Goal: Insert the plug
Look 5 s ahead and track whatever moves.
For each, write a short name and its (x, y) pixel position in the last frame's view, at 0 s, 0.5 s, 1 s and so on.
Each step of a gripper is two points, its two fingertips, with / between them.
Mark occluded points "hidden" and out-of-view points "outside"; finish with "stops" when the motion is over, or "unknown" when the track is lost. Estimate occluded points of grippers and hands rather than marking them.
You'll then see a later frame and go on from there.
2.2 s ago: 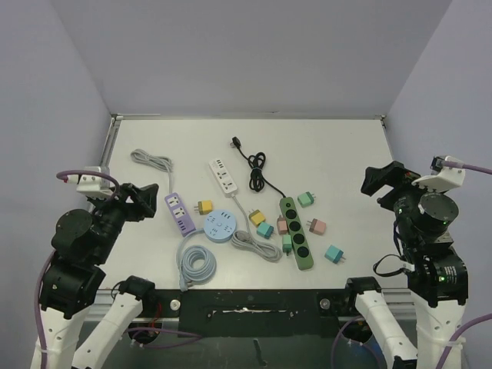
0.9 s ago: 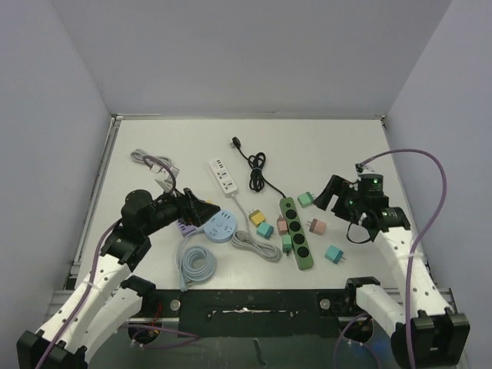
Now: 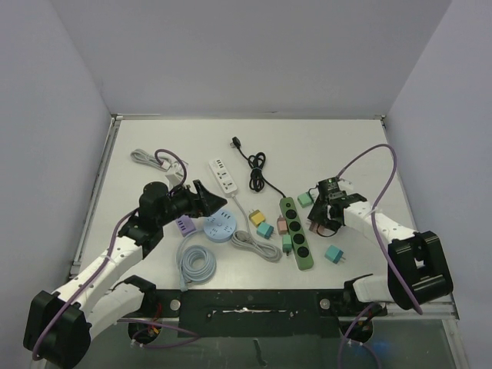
pink plug adapter: (317, 227) (302, 220) (278, 214) (267, 212) (265, 212) (264, 213) (265, 211) (267, 208) (264, 197) (261, 188) (261, 194)
robot's left gripper: (214, 200)/(226, 200) (231, 207)/(243, 205) (259, 209)/(269, 208) (251, 216)/(258, 214) (254, 214)/(261, 213) (257, 212)/(262, 211) (261, 212)/(263, 211) (260, 204)/(261, 203) (255, 195)/(256, 194) (254, 188)/(254, 186) (243, 193)/(248, 188)
robot's right gripper: (313, 221)/(323, 226) (302, 206)/(312, 210) (267, 209)/(277, 212) (263, 206)/(272, 210) (259, 204)/(268, 208) (256, 206)/(265, 209) (256, 204)/(267, 207) (259, 196)/(276, 201) (258, 195)/(263, 195) (258, 191)/(260, 191) (258, 195)/(260, 195)

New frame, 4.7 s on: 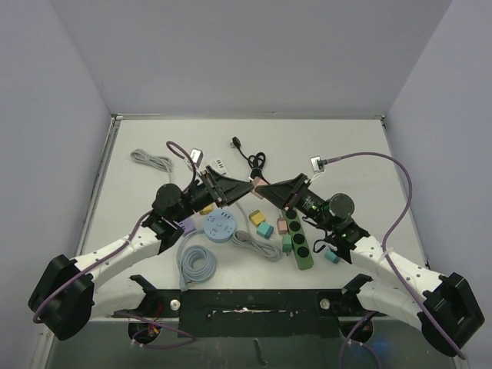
pink plug adapter: (260, 188) (268, 200) (289, 211) (296, 211) (295, 210) (293, 211) stops
robot's left gripper: (252, 187)/(252, 185) (215, 195)/(226, 191) (194, 206)/(210, 206) (189, 213)/(205, 213) stops
robot's right gripper: (256, 188)/(257, 188) (268, 197)/(272, 198) (292, 214)/(298, 214) (291, 211)/(297, 211) (289, 212)/(295, 211) (289, 213)/(294, 212) (287, 214)/(293, 213) (286, 214)/(292, 212) (283, 208)/(294, 207) (285, 209)/(292, 209) (286, 211)/(292, 211)

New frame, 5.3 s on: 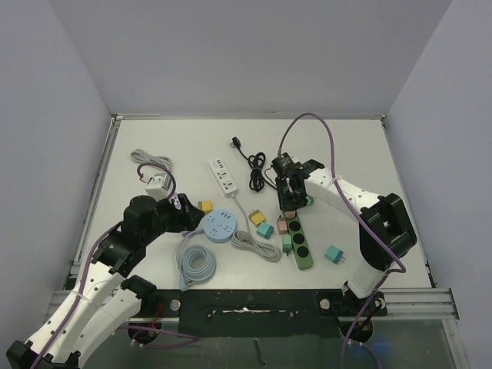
pink plug adapter: (290, 213) (289, 209) (289, 204) (288, 201) hidden hidden hidden (288, 201) stops
green plug adapter: (287, 244) (286, 244) (285, 244) (285, 244) (284, 244) (282, 241) (271, 218) (248, 187) (243, 193) (237, 198) (232, 204)
robot's left gripper: (186, 212)/(203, 212) (187, 213)/(204, 213) (189, 213)/(206, 213) (197, 211)/(213, 211) (199, 214)/(214, 213) (201, 215)/(215, 213) (208, 212)/(220, 211) (219, 194)/(225, 191) (224, 193)/(225, 192) (226, 195)/(226, 195) (230, 209)/(230, 211)
robot's right gripper: (286, 212)/(292, 211) (286, 207)/(292, 207) (281, 195)/(294, 193) (273, 218)/(289, 215) (274, 237)/(287, 236) (279, 238)/(285, 237) (267, 207)/(273, 207) (245, 177)/(249, 177) (229, 178)/(231, 179) (226, 183)/(231, 182) (232, 204)/(237, 196)

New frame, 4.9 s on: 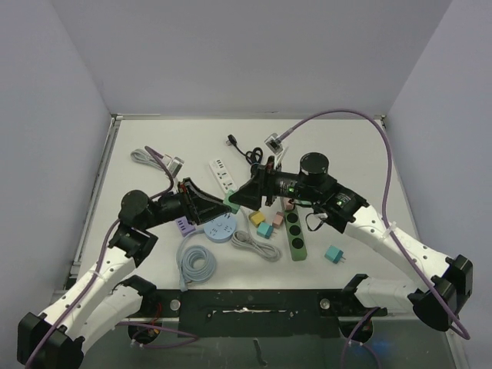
green plug adapter: (232, 202) (232, 209) (233, 215) (253, 204) (284, 208) hidden hidden hidden hidden hidden hidden
robot's left gripper: (229, 205)/(230, 207) (230, 216)/(231, 218) (231, 220)/(231, 222) (218, 207)/(227, 212) (187, 206)/(202, 208) stops
robot's right gripper: (230, 198)/(238, 191) (234, 218)/(236, 214) (233, 221)/(234, 218) (252, 207)/(257, 205) (292, 213)/(298, 213) (290, 214)/(296, 213) stops

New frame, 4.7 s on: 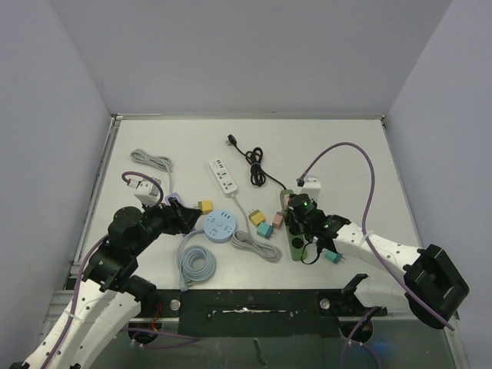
robot's left gripper: (185, 208)/(201, 210) (184, 208)/(200, 210) (184, 208)/(200, 210) (184, 208)/(200, 210) (184, 208)/(200, 210) (183, 208)/(199, 209) (185, 209)/(201, 210) (186, 209)/(202, 210) (189, 210)/(205, 211) (190, 209)/(206, 210) (197, 208)/(211, 208)
robot's right gripper: (290, 214)/(295, 215) (287, 215)/(293, 215) (285, 211)/(298, 212) (288, 215)/(298, 215) (288, 217)/(294, 217) (287, 220)/(293, 219) (282, 213)/(300, 214) (309, 191)/(329, 200) (300, 193)/(317, 201) (302, 200)/(315, 206) (303, 205)/(313, 207)

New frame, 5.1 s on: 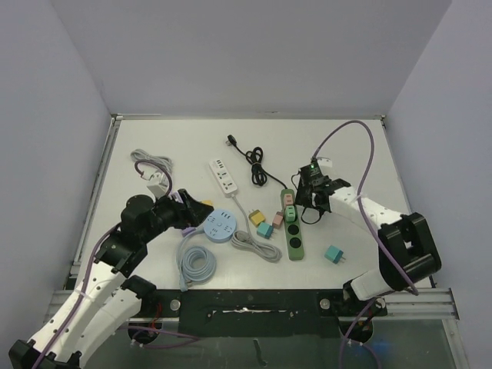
green plug adapter: hidden (258, 202) (246, 215) (242, 220) (238, 206) (231, 194) (227, 191) (231, 192) (267, 205) hidden hidden
robot's left gripper: (199, 207)/(212, 207) (221, 206)/(229, 201) (232, 214)/(239, 209) (240, 219)/(242, 217) (232, 206)/(233, 206) (224, 192)/(224, 192) (223, 192)/(223, 192) (222, 193)/(223, 195) (191, 196)/(206, 194) (184, 201)/(201, 200) (185, 202)/(202, 200)
robot's right gripper: (301, 202)/(311, 204) (260, 205)/(269, 199) (245, 224)/(252, 215) (240, 227)/(246, 218) (237, 224)/(252, 207) (233, 205)/(243, 197) (228, 192)/(232, 188) (225, 192)/(227, 190) (273, 203)/(278, 203) (295, 222)/(301, 222) (292, 223)/(299, 222)

